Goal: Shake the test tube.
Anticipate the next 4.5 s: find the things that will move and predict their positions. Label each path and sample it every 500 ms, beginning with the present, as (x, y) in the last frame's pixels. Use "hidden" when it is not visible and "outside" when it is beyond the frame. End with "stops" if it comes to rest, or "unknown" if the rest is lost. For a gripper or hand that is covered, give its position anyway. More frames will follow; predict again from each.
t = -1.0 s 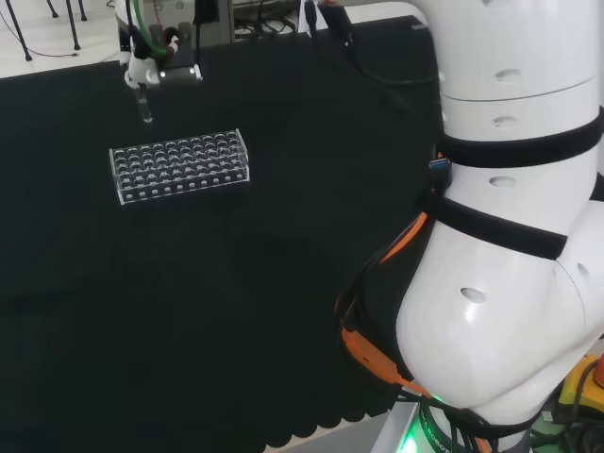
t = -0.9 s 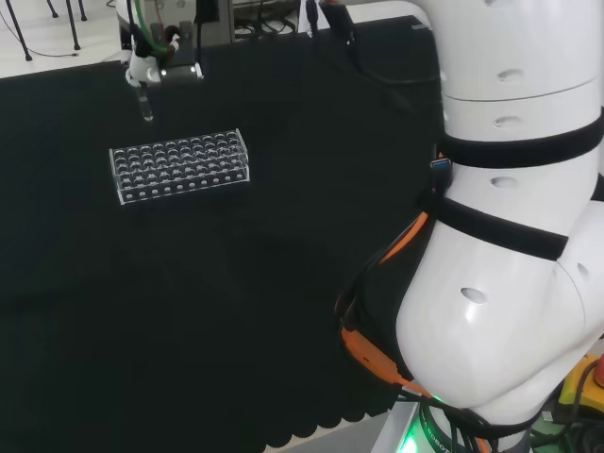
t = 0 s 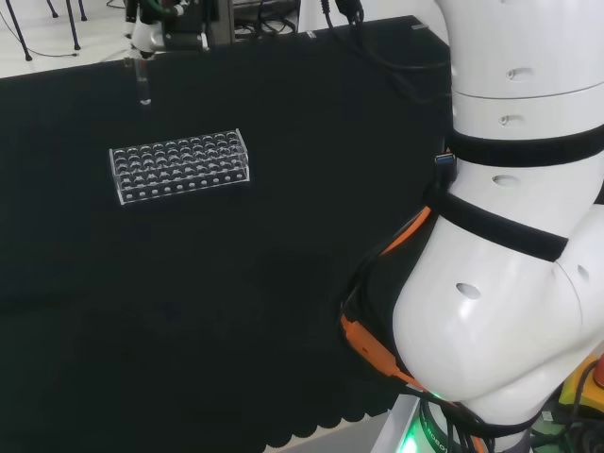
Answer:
clear test tube: (142, 77) (110, 90) (201, 89) (274, 72) (225, 72) (156, 56) (151, 84) (158, 85) (166, 85) (172, 86)
robot's hand: (147, 47) (117, 56) (203, 58) (272, 44) (222, 45) (147, 18) (164, 57) (233, 49) (209, 51) (164, 56)

